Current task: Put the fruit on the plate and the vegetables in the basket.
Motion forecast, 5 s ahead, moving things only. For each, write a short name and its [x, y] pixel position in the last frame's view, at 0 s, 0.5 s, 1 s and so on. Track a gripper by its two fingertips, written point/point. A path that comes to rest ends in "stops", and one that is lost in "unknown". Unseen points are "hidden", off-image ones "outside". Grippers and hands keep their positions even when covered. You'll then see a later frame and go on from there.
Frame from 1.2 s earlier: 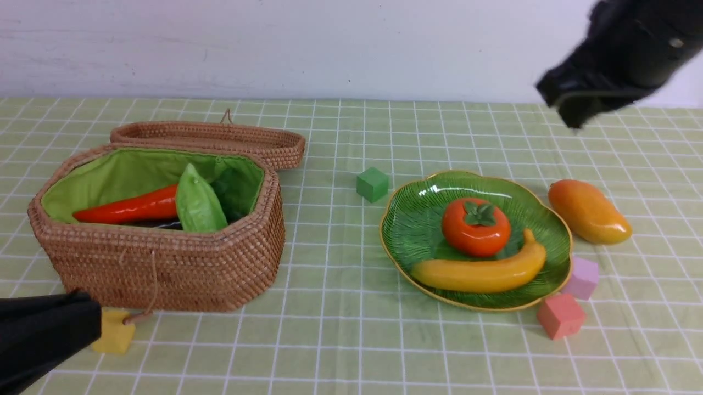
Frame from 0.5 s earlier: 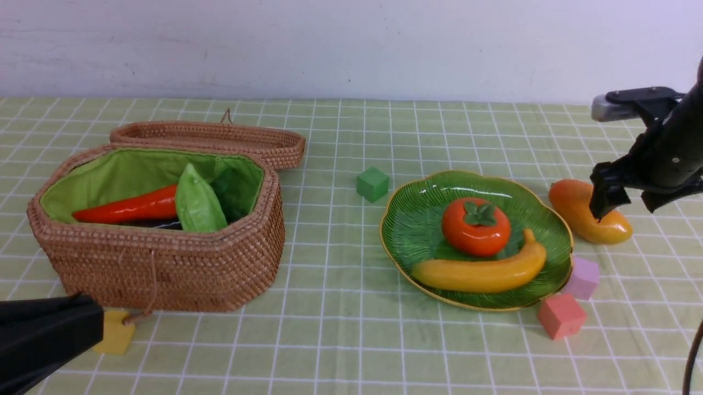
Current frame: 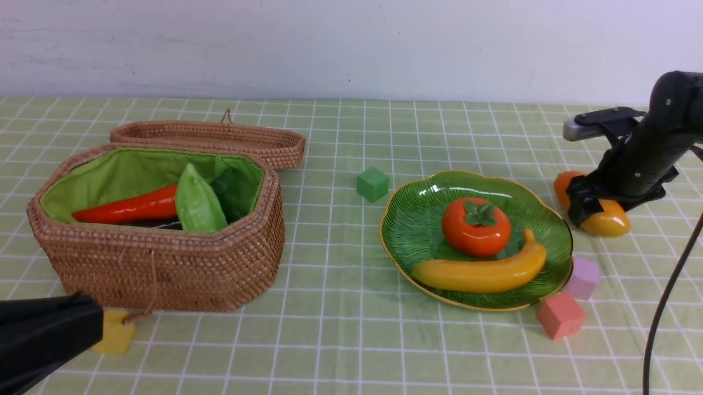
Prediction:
orange mango: [591, 204] [591, 205] [535, 156] [477, 182] [433, 224] [434, 237] stops
red-orange persimmon: [476, 226] [476, 226] [476, 226] [478, 226] [483, 225] [491, 223] stops
robot's left gripper: [96, 317]/[97, 318] [96, 317]/[96, 318] [96, 318]/[96, 319] [90, 335]/[91, 336] [90, 335]/[91, 336] [83, 304]/[84, 306] outside outside stops
robot's right gripper: [571, 219]/[612, 211] [569, 228]/[605, 220] [539, 164]/[578, 161] [426, 222]/[465, 215] [422, 228]/[471, 221] [469, 139]/[488, 138] [663, 299]/[664, 299] outside outside outside outside

